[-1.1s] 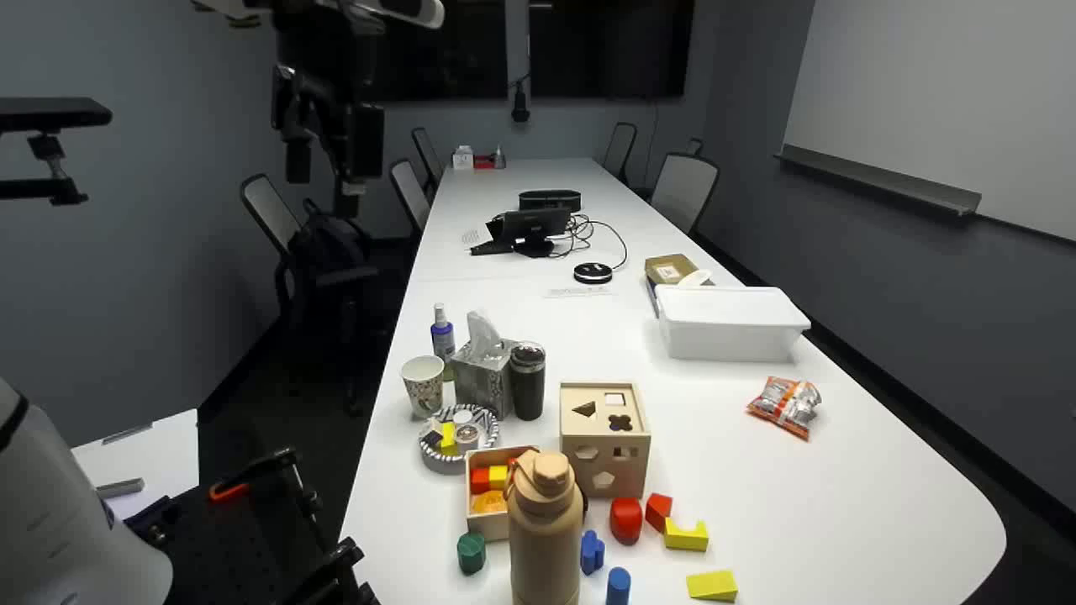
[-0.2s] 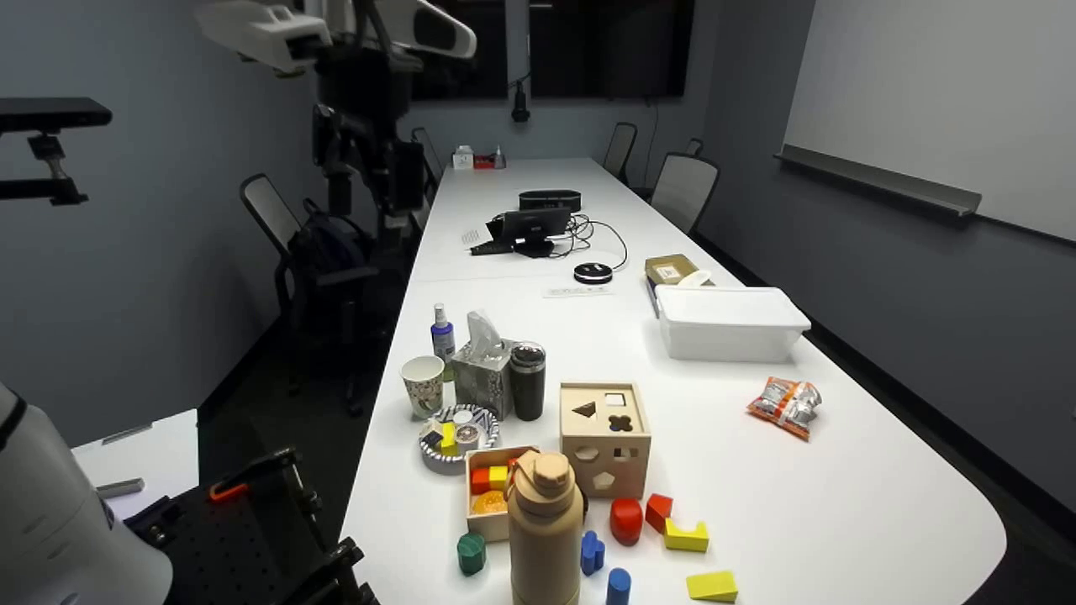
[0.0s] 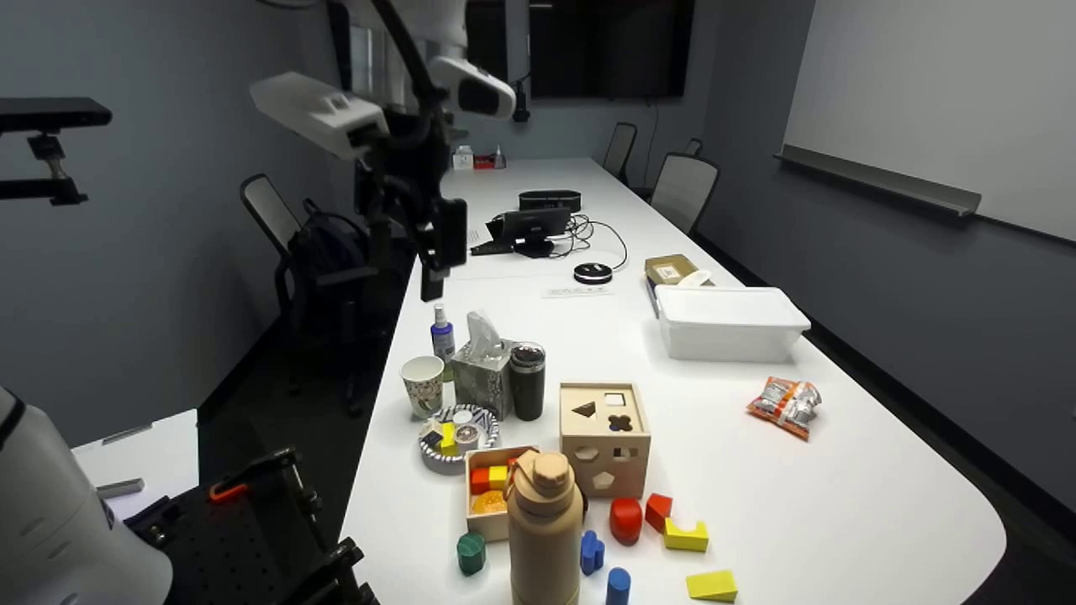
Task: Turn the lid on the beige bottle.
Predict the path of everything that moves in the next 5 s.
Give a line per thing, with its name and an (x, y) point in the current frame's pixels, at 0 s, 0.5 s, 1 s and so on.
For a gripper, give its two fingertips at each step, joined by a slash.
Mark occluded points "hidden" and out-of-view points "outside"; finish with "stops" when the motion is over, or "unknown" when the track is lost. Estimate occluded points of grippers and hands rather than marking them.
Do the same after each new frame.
gripper: (434, 295)/(385, 261) (489, 402)/(442, 358) (526, 479)/(481, 426) (559, 509)/(512, 455) (575, 506)/(536, 463) (564, 482)/(541, 459) (565, 472)/(539, 451) (562, 470)/(531, 454) (560, 473)/(526, 460) (559, 469)/(524, 462) (562, 474)/(525, 469)

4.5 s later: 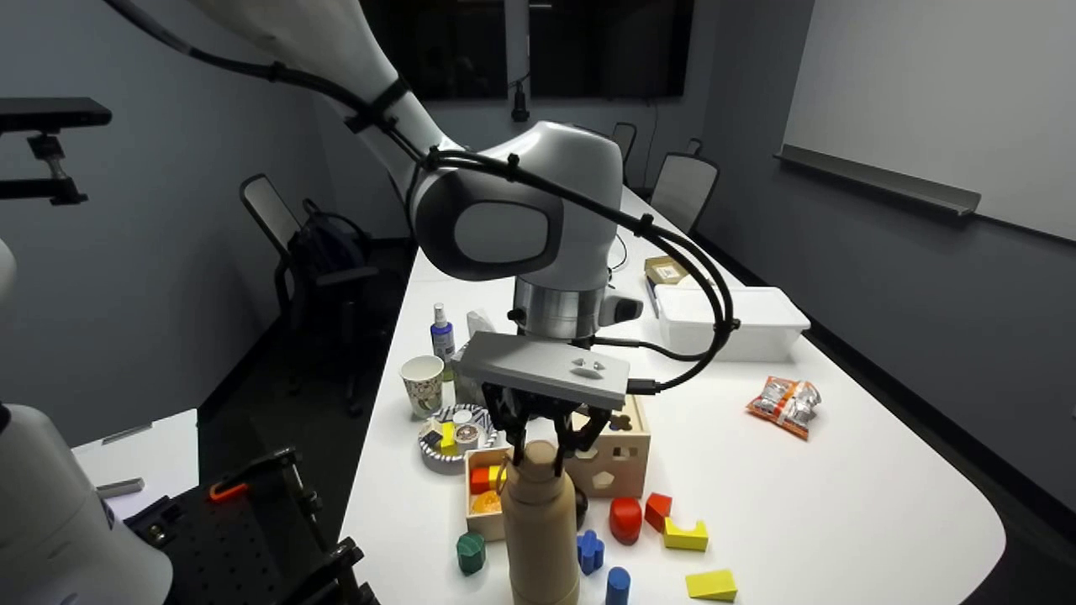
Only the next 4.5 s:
gripper: (560, 470)/(524, 461) (562, 474)/(525, 469) (568, 469)/(531, 468) (571, 459)/(536, 459) (572, 463)/(537, 463) (571, 463)/(535, 459) (572, 465)/(537, 457) (568, 468)/(534, 457) (570, 470)/(523, 452) (578, 462)/(511, 438)

